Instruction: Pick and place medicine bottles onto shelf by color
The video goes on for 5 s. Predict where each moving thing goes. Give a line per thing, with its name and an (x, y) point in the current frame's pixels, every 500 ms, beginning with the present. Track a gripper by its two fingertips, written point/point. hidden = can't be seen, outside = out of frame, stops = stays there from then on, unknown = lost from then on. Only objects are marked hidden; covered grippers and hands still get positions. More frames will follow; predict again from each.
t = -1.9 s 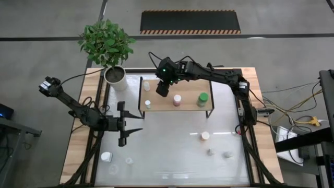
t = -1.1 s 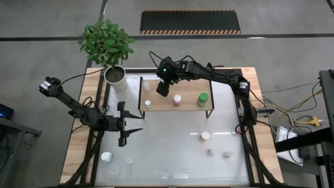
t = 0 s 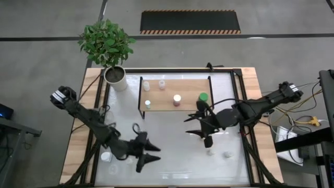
robot's left gripper: (160, 151)/(160, 159) (131, 160)/(136, 164) (125, 157)/(131, 160) (125, 157)/(131, 160) (125, 156)/(131, 160) (125, 158)/(129, 160) (142, 145)/(145, 148) (162, 135)/(164, 139) (163, 136)/(165, 140) (162, 135)/(165, 141) (159, 139)/(161, 146)
robot's right gripper: (186, 130)/(184, 121) (187, 129)/(186, 121) (187, 129)/(186, 121) (187, 130)/(186, 121) (188, 130)/(186, 122) (188, 131)/(186, 122) (188, 131)/(186, 122) (195, 132)/(194, 124) (197, 136)/(196, 128) (197, 136)/(196, 129) (193, 140)/(192, 132)

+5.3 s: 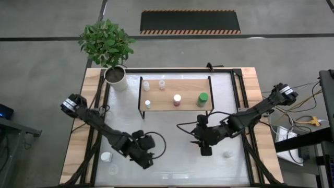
clear bottle with blue label: hidden hidden hidden hidden (162, 147) (165, 142) (167, 138) (169, 136) (170, 135) (172, 131) (177, 112)
robot's left gripper: (151, 146)/(154, 153) (136, 137)/(142, 144) (137, 138)/(141, 143) (154, 141)/(156, 145) (165, 141)/(166, 146) (168, 138)/(169, 143) (169, 133)/(171, 138) (170, 131)/(172, 137) (170, 130)/(172, 137) (165, 129)/(168, 141) (162, 128)/(165, 140)
robot's right gripper: (191, 142)/(190, 134) (190, 142)/(189, 134) (190, 142)/(189, 134) (184, 145)/(182, 137) (176, 152)/(174, 143) (168, 142)/(168, 133) (168, 142)/(168, 133) (167, 140)/(167, 131) (165, 138)/(166, 132) (170, 133)/(170, 127) (174, 114)/(173, 108)

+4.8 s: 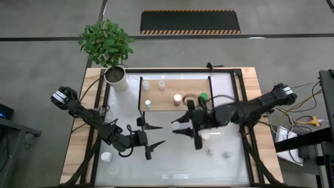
clear bottle with blue label: (175, 126) (179, 91) (178, 92) (176, 88) (181, 79) (191, 79) (188, 97) (184, 114) (185, 120) (184, 120) (182, 120)
robot's left gripper: (163, 128)/(165, 140) (162, 128)/(164, 140) (162, 127)/(165, 139) (159, 122)/(161, 134) (155, 119)/(158, 131) (155, 118)/(158, 130) (155, 118)/(158, 130) (171, 115)/(173, 128) (183, 116)/(184, 129) (186, 120)/(186, 126) (182, 118)/(183, 123)
robot's right gripper: (173, 129)/(172, 123) (177, 88)/(176, 83) (175, 91)/(173, 85) (172, 91)/(172, 84) (174, 80)/(175, 75) (189, 76)/(191, 72) (186, 78)/(187, 73) (183, 120)/(182, 114) (181, 124)/(179, 117) (181, 124)/(179, 118) (184, 123)/(182, 112)

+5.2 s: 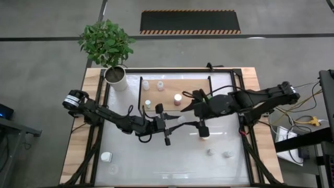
clear bottle with blue label: (182, 120) (182, 118) (185, 108) hidden hidden hidden hidden (178, 85) stops
robot's left gripper: (182, 118)/(183, 123) (182, 116)/(183, 122) (178, 115)/(180, 124) (167, 112)/(168, 122) (162, 110)/(163, 120) stops
robot's right gripper: (182, 123)/(181, 112) (179, 120)/(179, 113) (182, 108)/(182, 103) (175, 80)/(176, 76) (174, 82)/(175, 79) (173, 86)/(175, 82) (173, 85)/(176, 79) (182, 85)/(185, 79) (205, 104)/(206, 103) (212, 101)/(212, 101) (209, 99)/(209, 99)

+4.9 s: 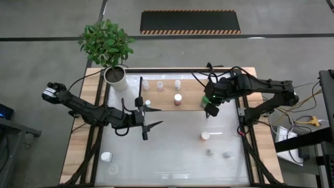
orange bottle with white cap: (205, 136) (205, 136) (205, 136) (205, 136) (205, 136) (205, 136) (204, 137) (204, 138) (197, 142) (193, 106) (193, 81)
robot's left gripper: (161, 110)/(163, 120) (161, 110)/(163, 120) (161, 120)/(161, 131) (159, 126)/(159, 137) (159, 126)/(159, 137) (159, 126)/(159, 136) (159, 126)/(159, 136) (159, 125)/(159, 136) (157, 122)/(158, 133) stops
robot's right gripper: (209, 99)/(209, 99) (208, 99)/(208, 99) (208, 131)/(208, 131) (211, 141)/(211, 140) (207, 142)/(209, 133) (205, 141)/(208, 130) (203, 140)/(206, 131) (204, 140)/(206, 134) (198, 150)/(198, 142) (188, 108)/(190, 100) (191, 81)/(195, 75)

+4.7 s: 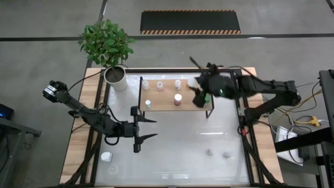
robot's left gripper: (157, 123)/(158, 133) (157, 123)/(158, 133) (157, 123)/(158, 133) (157, 123)/(158, 133) (157, 123)/(158, 133) (157, 123)/(158, 133) (159, 127)/(160, 138) (149, 148)/(150, 156) (102, 157)/(110, 161) (101, 154)/(109, 158) (102, 154)/(110, 157)
robot's right gripper: (189, 87)/(193, 80) (193, 81)/(196, 75) (193, 81)/(196, 76) (193, 82)/(196, 77) (193, 83)/(197, 76) (196, 85)/(200, 77) (203, 114)/(203, 105) (207, 130)/(207, 119) (206, 132)/(205, 122) stops

